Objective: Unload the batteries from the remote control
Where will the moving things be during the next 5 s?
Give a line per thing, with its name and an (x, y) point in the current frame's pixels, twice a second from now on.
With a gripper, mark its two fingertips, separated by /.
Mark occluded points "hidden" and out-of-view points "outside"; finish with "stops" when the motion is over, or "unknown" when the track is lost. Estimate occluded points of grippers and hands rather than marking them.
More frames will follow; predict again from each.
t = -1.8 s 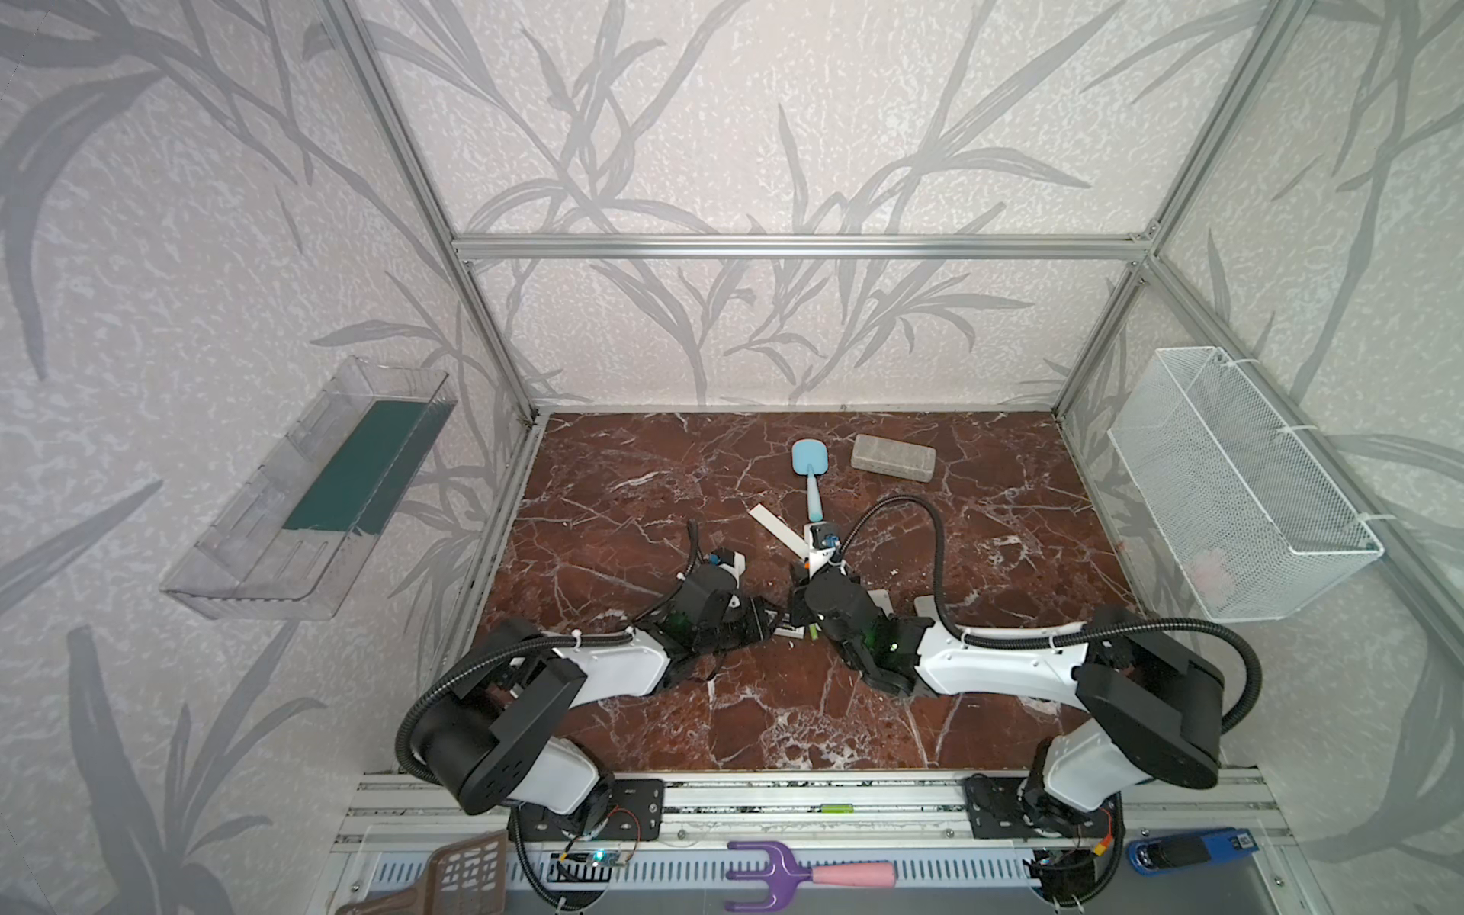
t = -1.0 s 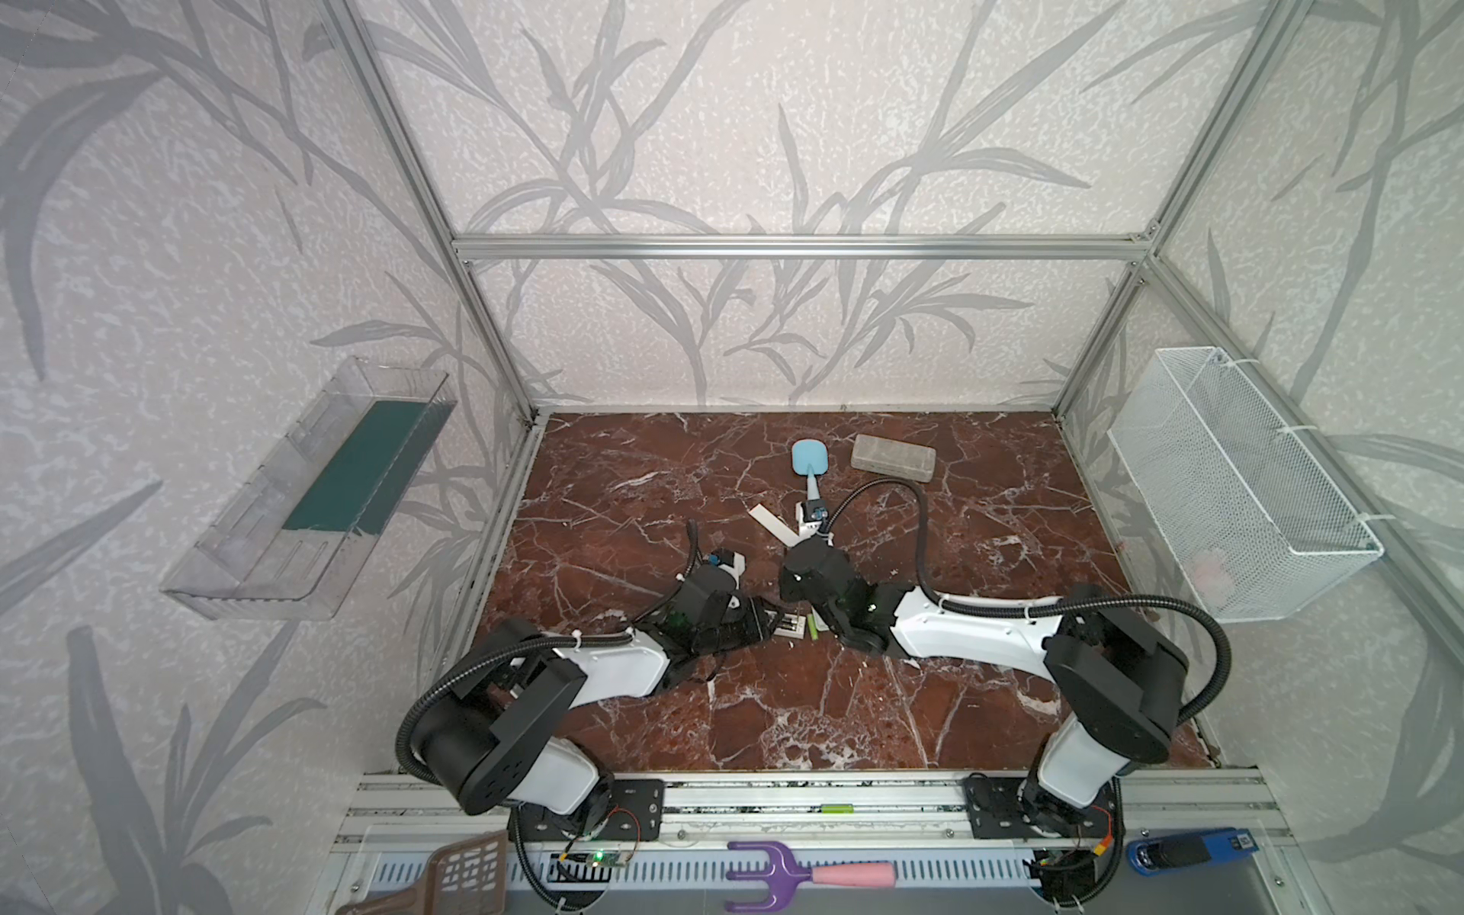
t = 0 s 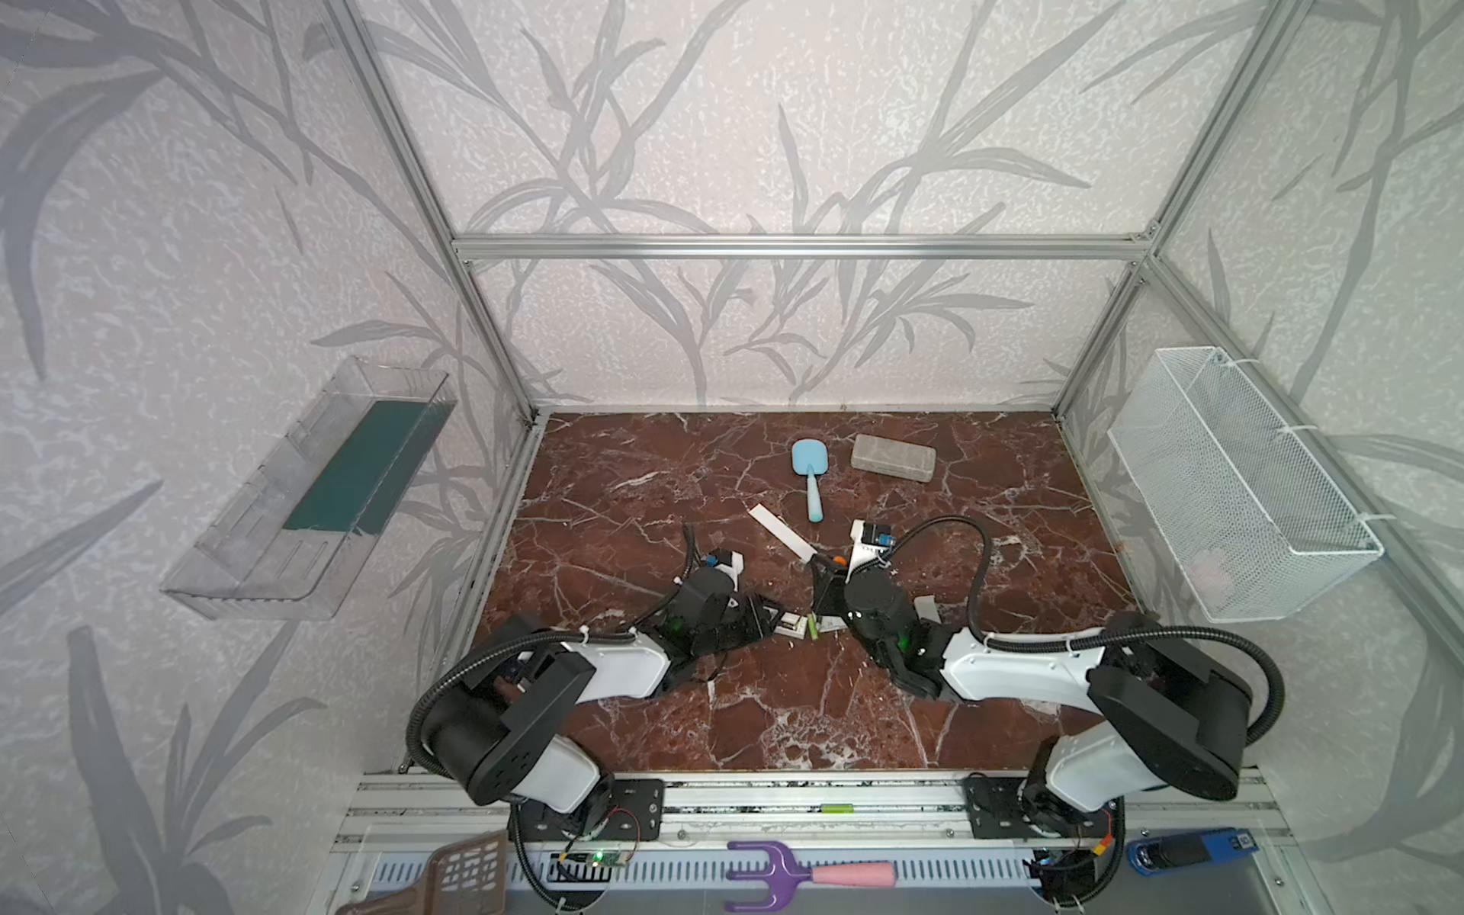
slim white remote control: (766, 618) (764, 618) (737, 629) (727, 638) (725, 641) (753, 620) (755, 604) (755, 604) (755, 604) (757, 609) (775, 607)
orange-handled screwdriver: (826, 579) (814, 579) (807, 562) (779, 567) (759, 579) (785, 588) (798, 581) (794, 544) (759, 543) (767, 573) (782, 583)
robot's left gripper: (766, 622)/(780, 617) (767, 618)/(781, 613) (737, 626)/(752, 621) (713, 641)/(729, 635) (700, 661)/(706, 659) (741, 639)/(746, 637) (766, 619)/(771, 617) (754, 634)/(760, 632) (730, 651)/(736, 649) (732, 628)/(738, 625) (761, 611)/(766, 609)
robot's right gripper: (813, 557)/(823, 558) (799, 557)/(810, 556) (789, 544)/(800, 541) (750, 555)/(759, 551) (737, 580)/(746, 575) (765, 589)/(774, 585) (781, 582)/(791, 577) (774, 535)/(785, 530) (733, 532)/(742, 526) (750, 573)/(759, 566) (764, 584)/(773, 577)

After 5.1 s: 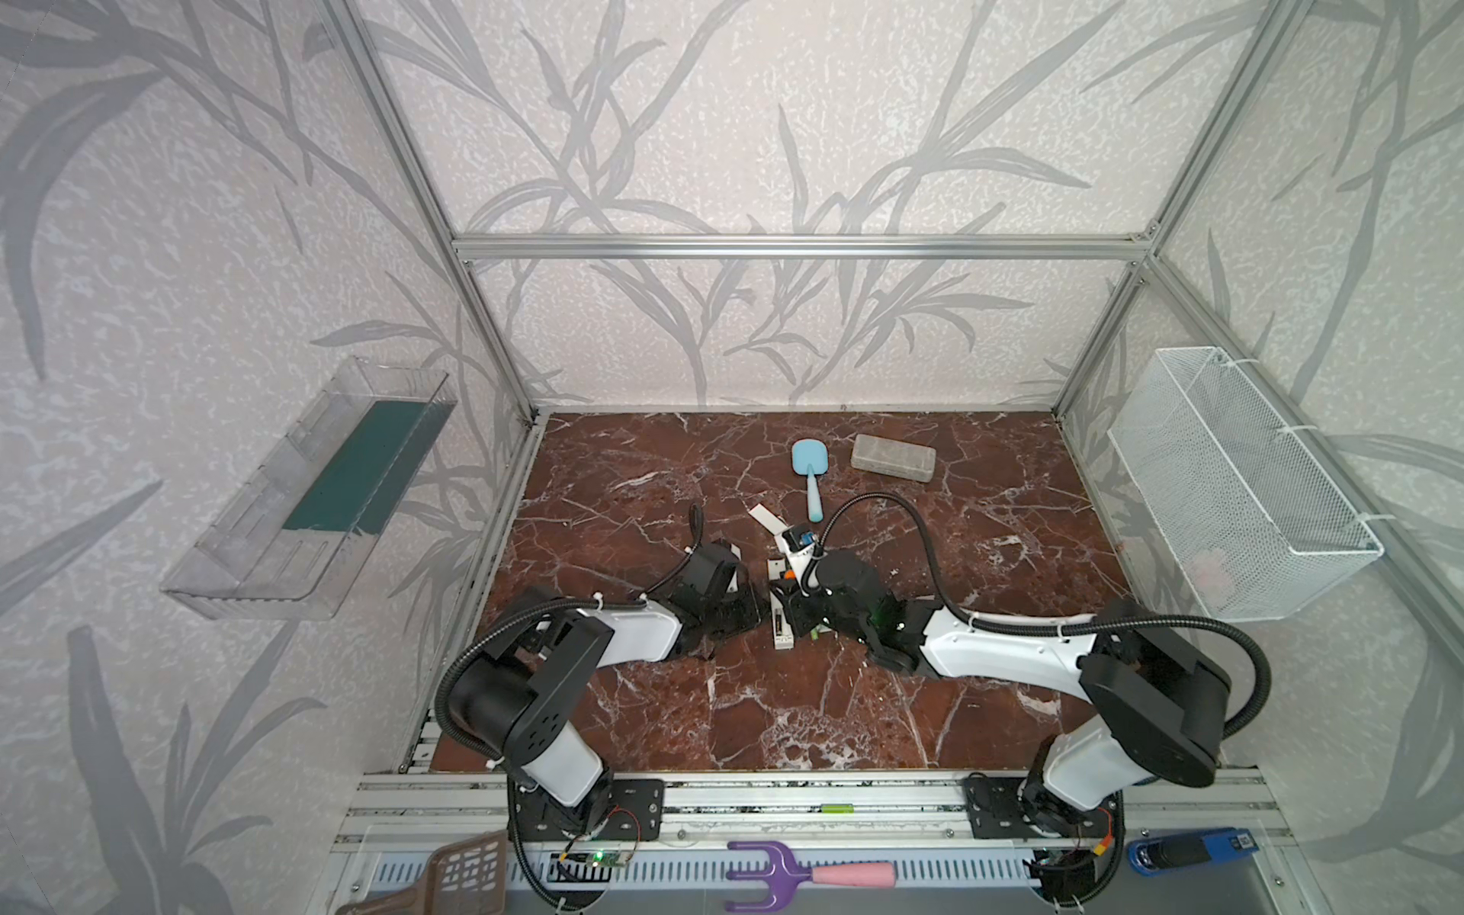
robot's right gripper: (769, 583)/(778, 577) (770, 563)/(780, 556) (755, 570)/(765, 563) (753, 562)/(762, 555) (751, 563)/(760, 556) (748, 568)/(757, 561) (748, 568)/(758, 560) (748, 569)/(758, 561) (746, 572)/(755, 563) stops

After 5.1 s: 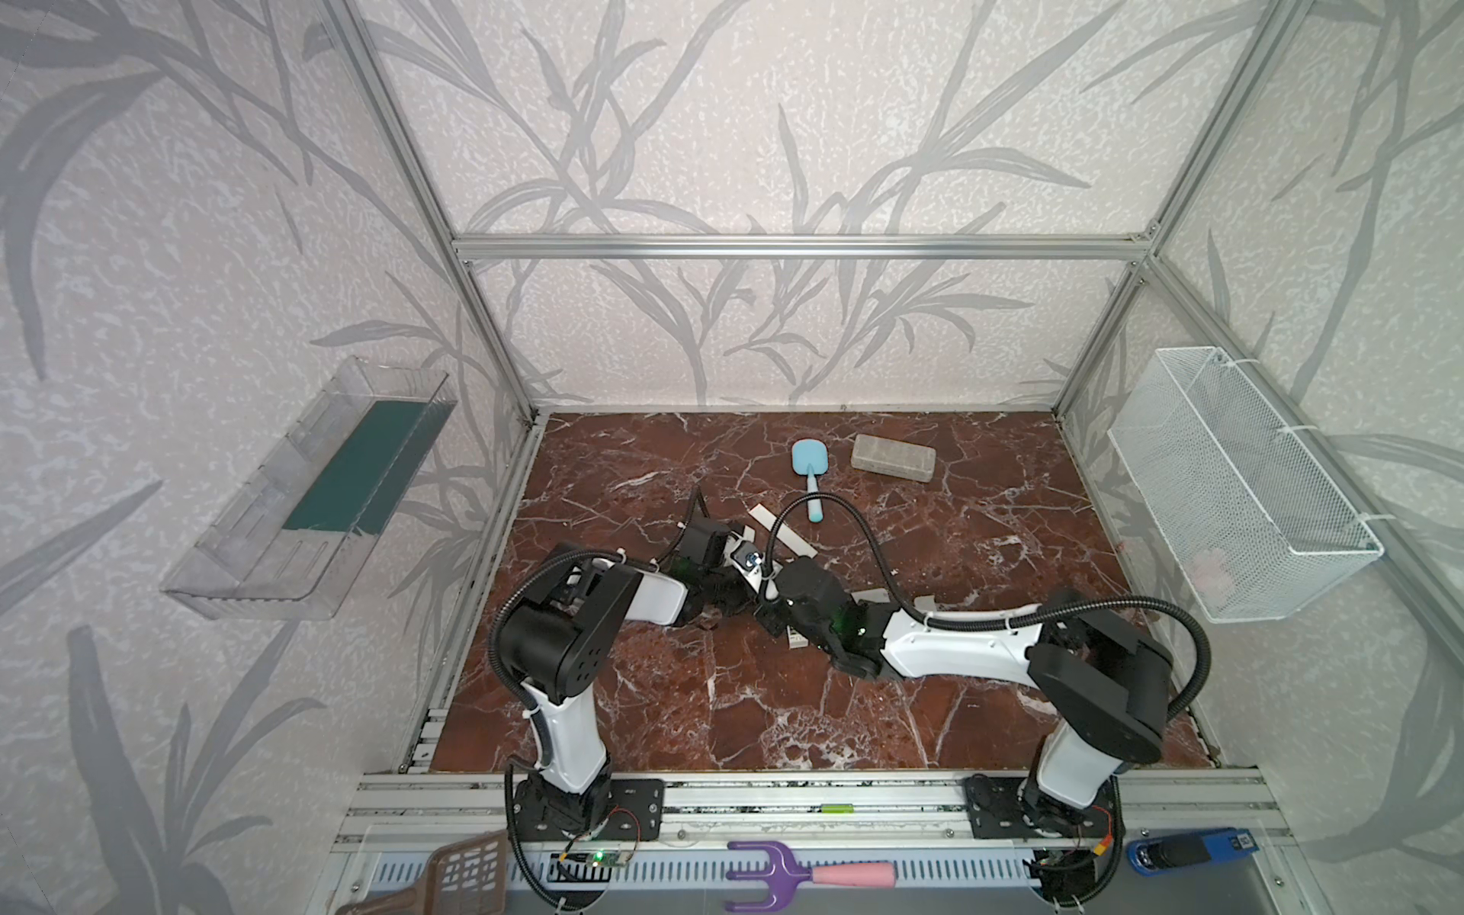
robot's right gripper: (741, 581)/(750, 571) (741, 582)/(749, 572) (741, 584)/(749, 574) (745, 589)/(753, 579) (729, 609)/(736, 597) (735, 604)/(743, 593) (736, 602)/(744, 591) (740, 596)/(748, 585) (741, 592)/(749, 582) (762, 587)/(770, 576) (769, 581)/(777, 571)

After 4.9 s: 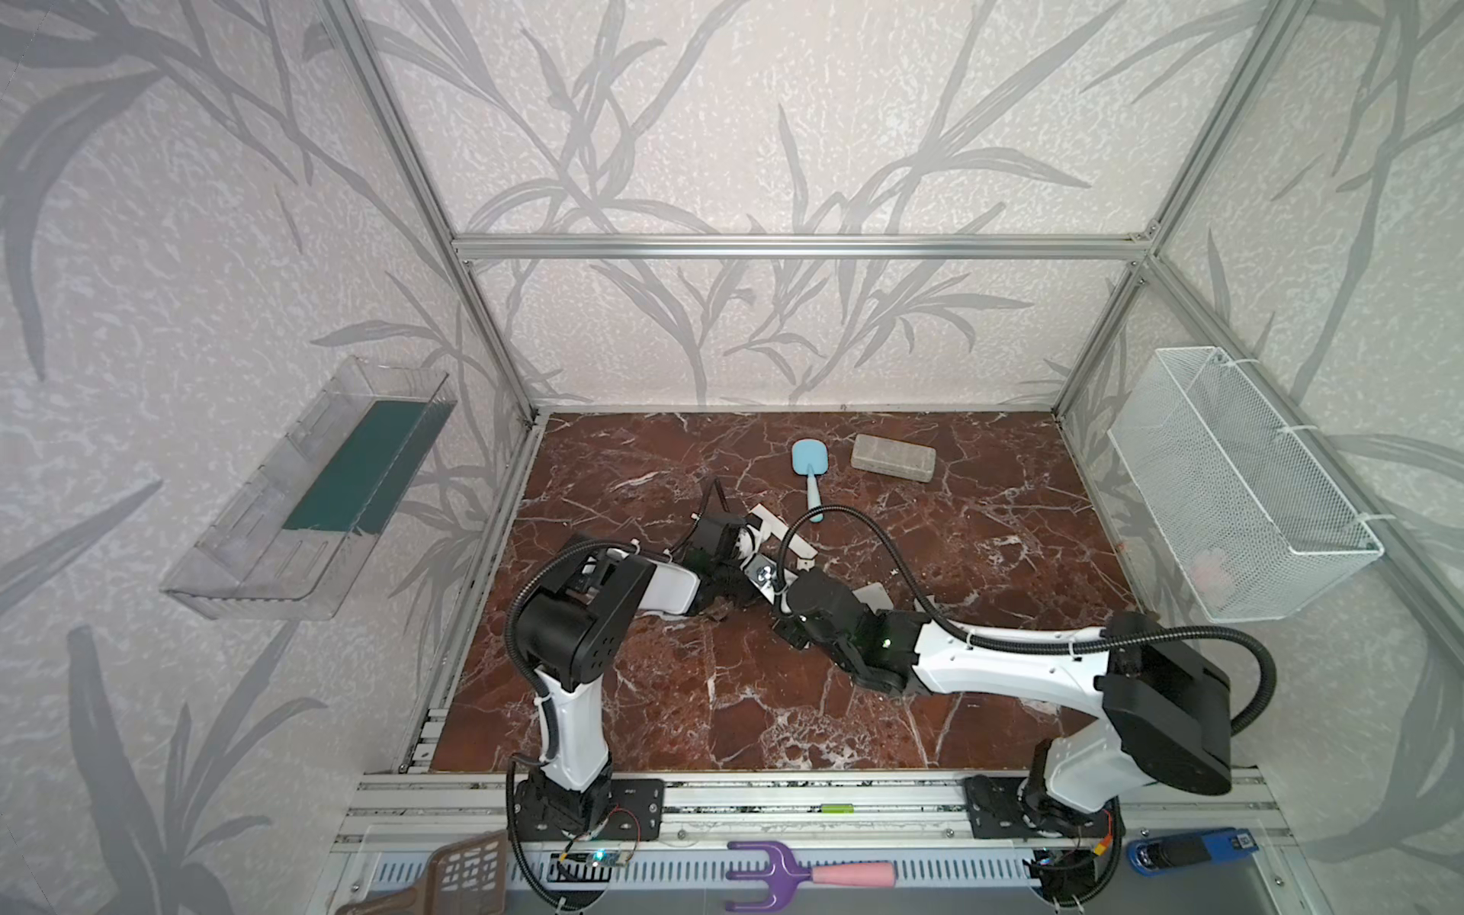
orange-handled screwdriver: hidden hidden hidden (791, 579) (803, 579) (818, 571) (832, 565) (837, 563) (835, 556) (847, 554) (912, 556)
robot's left gripper: (794, 591)/(800, 588) (794, 591)/(800, 588) (795, 591)/(800, 589) (795, 591)/(801, 589) (795, 591)/(801, 588) (780, 601)/(792, 596) (770, 642)/(783, 639) (789, 646)/(799, 642) (767, 629)/(776, 625) (754, 624)/(764, 620) (716, 600)/(731, 597)
robot's right gripper: (770, 583)/(778, 573) (764, 576)/(773, 567) (762, 570)/(771, 562) (771, 576)/(781, 569) (790, 576)/(799, 569) (821, 557)/(832, 554) (818, 559)/(828, 556) (821, 556)/(831, 554) (811, 551)/(820, 549) (823, 552)/(833, 549) (910, 539)/(922, 539)

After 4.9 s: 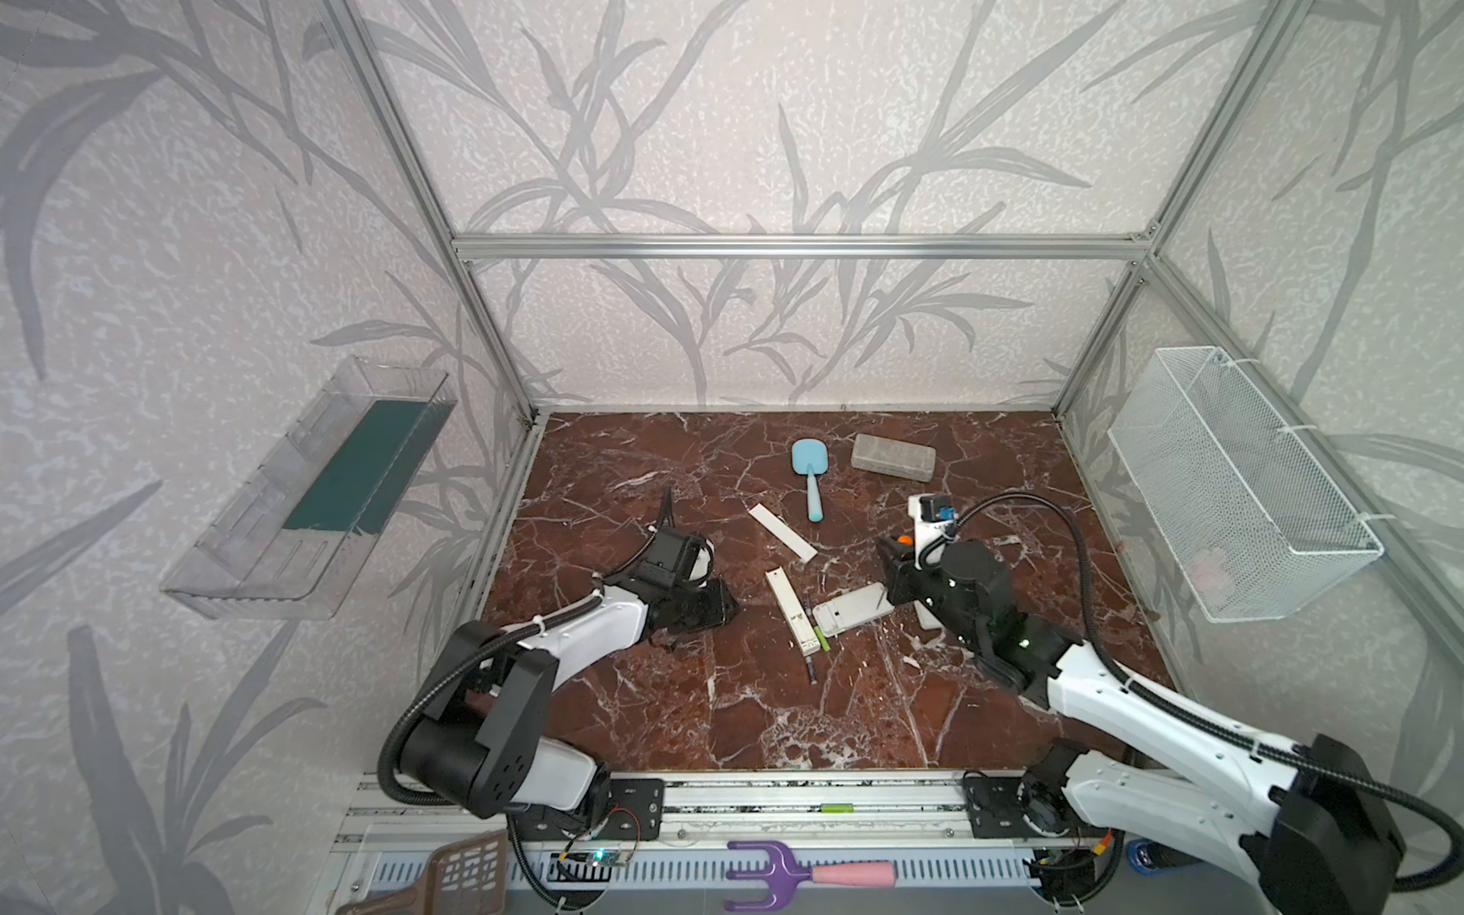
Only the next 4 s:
orange-handled screwdriver: (899, 544) (964, 603) (985, 620) stops
robot's left gripper: (722, 613)/(737, 609) (686, 579)/(705, 576) (671, 584)/(692, 582) (654, 561)/(682, 558) (614, 477)/(663, 474) (574, 546)/(631, 535) stops
robot's right gripper: (878, 538)/(889, 536) (988, 581)/(1000, 585) (975, 607)/(996, 616) (975, 587)/(1007, 602) (996, 528)/(1051, 543) (978, 539)/(1033, 548) (960, 546)/(1012, 549) (948, 528)/(1000, 526) (949, 532)/(1002, 531)

